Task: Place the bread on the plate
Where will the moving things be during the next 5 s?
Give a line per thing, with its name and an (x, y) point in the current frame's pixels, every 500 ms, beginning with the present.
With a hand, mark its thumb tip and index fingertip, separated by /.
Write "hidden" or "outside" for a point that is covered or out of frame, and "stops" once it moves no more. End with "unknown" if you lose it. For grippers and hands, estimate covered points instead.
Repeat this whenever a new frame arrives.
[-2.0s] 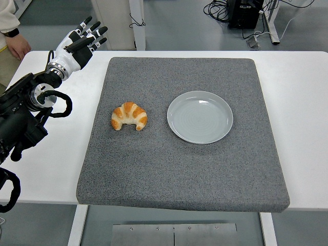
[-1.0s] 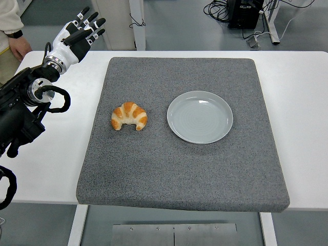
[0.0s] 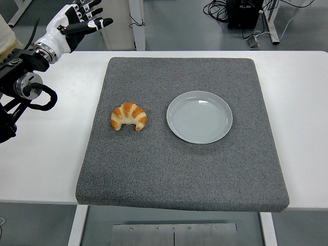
croissant: (129, 116) (129, 116) (129, 116) (129, 116) (129, 116) (129, 116) (129, 116) (129, 114) (129, 112) (130, 105) (128, 89)
black and white robot hand: (112, 20)/(87, 0) (111, 39)/(96, 0) (116, 70)/(108, 25) (116, 93)/(117, 44) (126, 119)/(136, 74) (130, 131)/(141, 88) (135, 127)/(141, 85) (134, 125)/(142, 86) (136, 123)/(146, 98) (137, 114)/(145, 98) (135, 98)/(144, 81)

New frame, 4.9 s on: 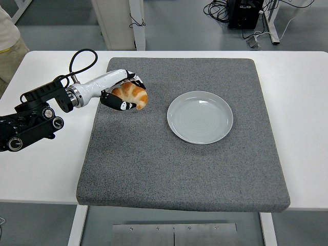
croissant: (129, 96) (124, 62) (123, 31) (159, 33) (196, 57) (213, 86) (207, 108) (198, 116) (195, 117) (191, 119) (190, 115)
black and white robot hand: (136, 105)/(145, 89) (131, 73)/(142, 55) (131, 43)/(144, 24) (165, 47)/(182, 28) (199, 70)/(216, 50) (214, 96)/(230, 79) (209, 116)/(223, 102) (201, 123)/(214, 109) (198, 125)/(210, 110) (194, 127)/(207, 111) (195, 126)/(223, 88)

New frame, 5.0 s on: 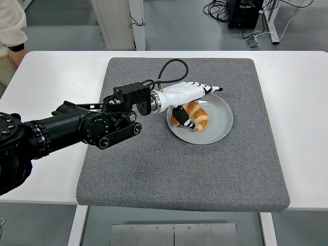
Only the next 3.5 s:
black and white robot hand: (195, 127)/(222, 89) (210, 103)/(234, 57) (195, 61)/(200, 10) (153, 28)/(134, 0) (128, 29)/(107, 12) (112, 35)/(93, 21) (103, 38)/(85, 26) (104, 39)/(86, 27)
person's hand: (15, 69)/(19, 71) (15, 68)/(19, 70) (14, 70)/(18, 73) (12, 70)/(17, 73) (14, 69)/(18, 72) (29, 62)/(34, 65) (40, 56)/(45, 59) (40, 54)/(45, 57)

